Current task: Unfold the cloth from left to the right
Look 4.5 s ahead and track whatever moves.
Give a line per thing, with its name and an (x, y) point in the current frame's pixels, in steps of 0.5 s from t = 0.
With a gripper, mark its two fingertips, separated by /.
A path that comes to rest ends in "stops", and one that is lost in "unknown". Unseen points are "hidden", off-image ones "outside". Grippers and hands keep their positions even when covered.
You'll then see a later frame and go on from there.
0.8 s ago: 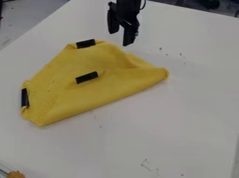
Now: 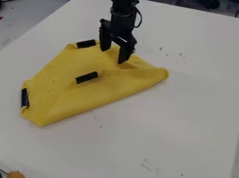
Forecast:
yellow cloth with black taped corners: (85, 80) (85, 80) (85, 80) (85, 80) (85, 80) (86, 81) (88, 85) (92, 89) (94, 92) (95, 94)
black robot gripper: (105, 50)/(121, 63) (91, 65)/(110, 76) (84, 76)/(100, 83) (85, 78)/(94, 81) (90, 75)/(96, 77) (97, 76)/(101, 78) (106, 96)/(111, 98) (111, 113)/(116, 115) (119, 124)/(135, 132) (125, 132)/(153, 145)

